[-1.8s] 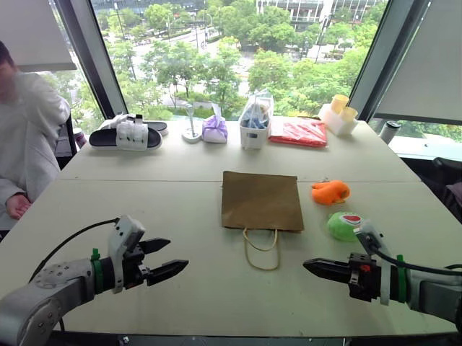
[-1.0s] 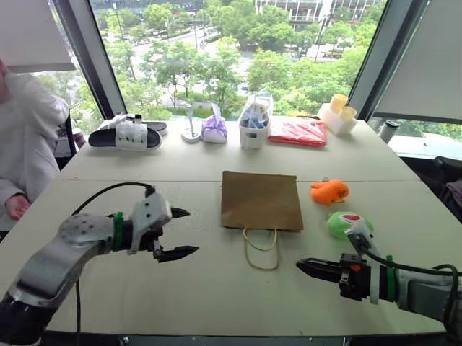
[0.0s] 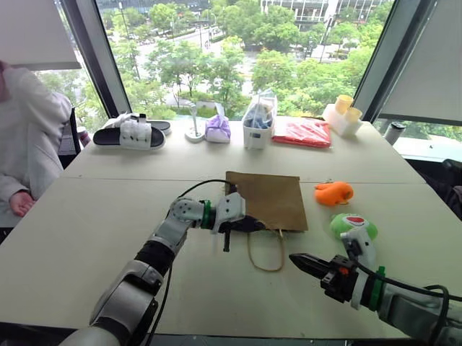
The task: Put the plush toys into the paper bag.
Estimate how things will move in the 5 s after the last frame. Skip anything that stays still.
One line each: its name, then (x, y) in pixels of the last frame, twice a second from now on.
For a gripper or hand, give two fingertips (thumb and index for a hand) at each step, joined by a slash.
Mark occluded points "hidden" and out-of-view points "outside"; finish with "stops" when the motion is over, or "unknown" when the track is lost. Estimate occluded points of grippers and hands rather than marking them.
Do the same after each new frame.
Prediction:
brown paper bag: (266, 203) (264, 206) (264, 212) (262, 214) (259, 213) (259, 212) (258, 211) stops
green plush toy: (354, 228) (347, 225) (344, 223) (342, 223) (341, 222) (342, 223) (343, 223) (343, 214) (339, 200) (299, 213) (279, 218)
orange plush toy: (334, 193) (326, 190) stops
folded brown paper bag: hidden hidden hidden hidden hidden hidden (309, 109) (377, 134) (451, 182) (451, 184) (452, 190)
left gripper: (264, 225)/(264, 228) (275, 203)/(275, 206) (281, 184)/(281, 186) (293, 168)/(293, 170) (297, 167)/(297, 170) (292, 176)/(292, 179) (288, 185)/(288, 188) (287, 185)/(287, 188) (288, 180)/(288, 182) (294, 179)/(294, 182) (291, 173)/(291, 176)
right gripper: (289, 257)/(292, 254) (277, 230)/(281, 227) (266, 219)/(270, 215) (260, 214)/(271, 208) (273, 211)/(290, 204) (298, 212)/(317, 205) (323, 212)/(344, 206) (333, 209)/(347, 203) (337, 195)/(343, 191) (292, 208)/(300, 203) (272, 214)/(284, 204)
hand (person in white) on the left: (35, 201)/(27, 213) (26, 206)/(20, 217) (22, 209)/(16, 220) (20, 210)/(13, 221) (20, 210)/(13, 221) (21, 209)/(15, 220) stops
hand (person in purple) on the left: outside (381, 143)/(378, 139) (390, 147)/(383, 145) (391, 147)/(383, 145) (377, 133)/(370, 130) (359, 113)/(354, 108) (341, 92)/(338, 86) outside outside outside outside
hand (person in purple) on the right: outside outside (418, 153)/(406, 159) (406, 144)/(392, 150) (404, 143)/(389, 147) (412, 150)/(400, 152) (421, 158)/(410, 157) outside outside outside outside

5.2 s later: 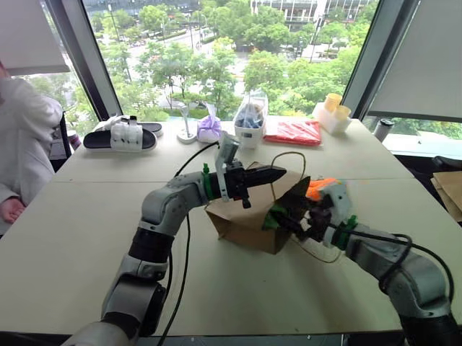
green plush toy: (276, 218) (266, 214) (264, 212) stops
orange plush toy: (323, 189) (319, 189) (327, 178) (334, 167) (309, 197) (300, 197) (283, 196) (279, 203) (275, 200) stops
folded brown paper bag: (453, 193) (446, 191) (447, 193) (449, 194) (450, 196) (450, 196) (449, 196) (447, 193) (444, 197) (446, 200) (453, 207)
left gripper: (287, 169)/(287, 172) (276, 168)/(276, 171) (275, 162)/(275, 165) (274, 156)/(275, 158) (276, 158)/(277, 160) (281, 158)/(282, 160) (282, 155)/(282, 158) (276, 152)/(276, 154) stops
right gripper: (271, 214)/(284, 202) (320, 172)/(339, 181) (325, 169)/(341, 173) (330, 167)/(342, 165) (302, 200)/(313, 193) (293, 198)/(301, 193) (274, 195)/(284, 189) (271, 187)/(287, 179) (320, 215)/(334, 217) (320, 229)/(328, 229) (321, 234)/(327, 234)

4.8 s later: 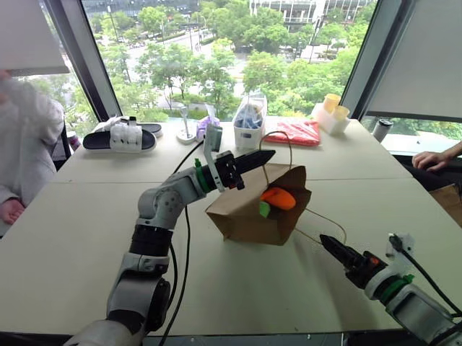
brown paper bag: (260, 204) (260, 204) (259, 205) (280, 205) (282, 211) (278, 219) (279, 223) (284, 225) (297, 232) (298, 226) (292, 214)
green plush toy: (264, 210) (264, 210) (264, 210) hidden hidden (270, 226) (272, 226) hidden hidden hidden hidden
orange plush toy: (277, 199) (277, 199) (277, 199) (290, 198) (290, 204) (287, 211) (288, 215) (289, 215) hidden hidden hidden
folded brown paper bag: (450, 203) (458, 213) hidden hidden hidden hidden hidden hidden hidden hidden hidden
left gripper: (275, 150)/(276, 153) (276, 151)/(277, 153) (276, 150)/(277, 153) (267, 136)/(267, 139) (245, 161)/(249, 166) (222, 196)/(230, 205) (226, 218)/(239, 235) (248, 228)/(261, 254) (262, 234)/(267, 243) (262, 223)/(266, 229) (254, 203)/(259, 213)
right gripper: (320, 235)/(327, 236) (322, 232)/(326, 232) (321, 230)/(324, 229) (351, 168)/(355, 167) (347, 181)/(351, 180) (332, 216)/(336, 215) (300, 236)/(304, 235) (271, 243)/(275, 240) (272, 241)/(276, 239) (283, 241)/(286, 239) (299, 241)/(302, 240)
hand (person in purple) on the left: (428, 170)/(419, 167) (424, 167)/(418, 165) (450, 194)/(443, 197) (445, 195)/(437, 197) (445, 195)/(439, 198) (450, 197)/(444, 202) (454, 199)/(450, 205) stops

